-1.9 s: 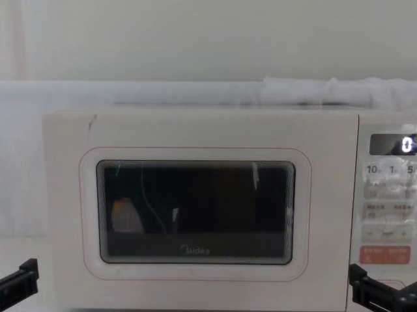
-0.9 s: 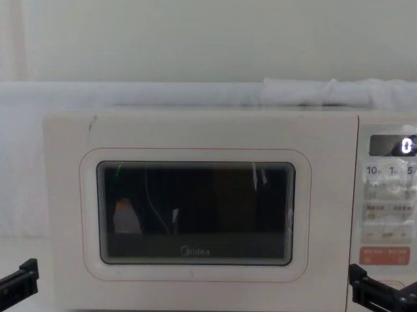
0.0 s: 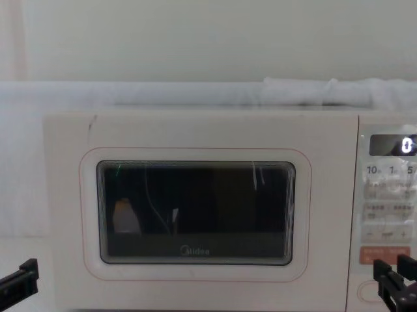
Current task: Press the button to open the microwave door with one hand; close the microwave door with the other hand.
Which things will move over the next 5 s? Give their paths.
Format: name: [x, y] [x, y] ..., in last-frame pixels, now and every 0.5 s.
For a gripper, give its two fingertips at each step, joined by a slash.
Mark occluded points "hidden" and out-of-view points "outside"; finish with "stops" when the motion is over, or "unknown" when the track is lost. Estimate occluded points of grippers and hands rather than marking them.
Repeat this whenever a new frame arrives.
right gripper: [379, 267]/[400, 263] [390, 267]/[395, 265] [391, 259]/[396, 257] outside outside outside [394, 298]/[399, 297] [390, 290]/[395, 289] stops

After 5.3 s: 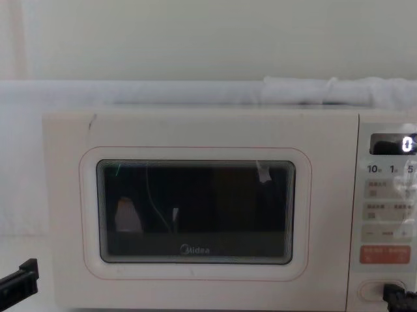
white microwave door: [201, 211] [200, 211] [199, 210] [199, 209] [171, 225] [119, 237] [41, 234] [29, 233] stops
right gripper: [386, 291]/[392, 291] [383, 289]/[389, 289] [380, 287]/[386, 287] [377, 285]/[382, 285] [377, 286]/[382, 286] [377, 289]/[382, 288] [385, 289]/[390, 289] [392, 294]/[397, 293] outside outside outside

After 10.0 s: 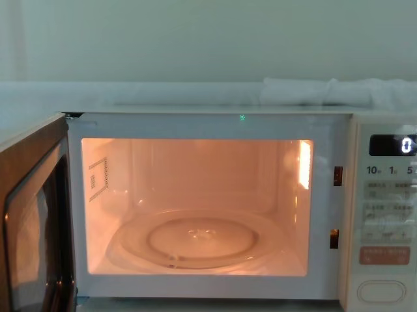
white microwave door: [29, 233] [29, 233] [29, 233] [29, 233] [65, 234] [124, 235] [182, 237] [190, 234] [198, 231] [206, 226] [209, 221]
left gripper: outside outside outside outside outside outside [75, 177]/[69, 174] [166, 180]/[159, 176] [256, 182]/[250, 179] [307, 172]/[300, 170] [338, 162]/[331, 160]

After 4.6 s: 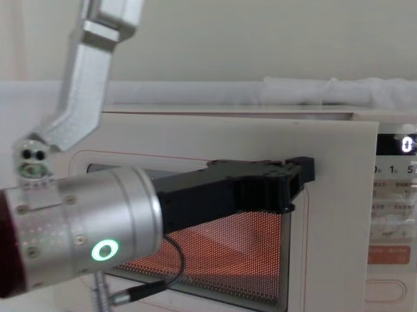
white microwave door: [207, 225] [209, 220] [208, 217] [205, 215] [203, 212] stops
left gripper: [311, 169]/[305, 166] [345, 161]/[338, 158] [341, 150]/[335, 148] [330, 135]/[324, 132] [322, 123]/[316, 121] [326, 124]/[320, 122] [330, 126]/[324, 124] [332, 130]/[325, 128] [236, 166]/[230, 163] [115, 178]/[108, 175] outside

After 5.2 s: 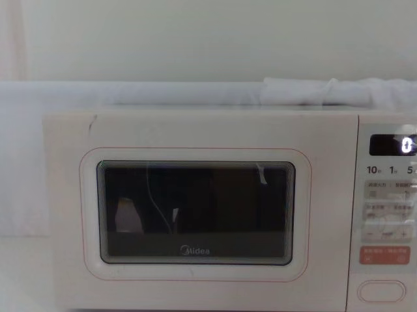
left gripper: outside outside outside [1, 259]/[0, 248] [10, 258]/[0, 247] [19, 257]/[0, 246] [22, 257]/[0, 246] stops

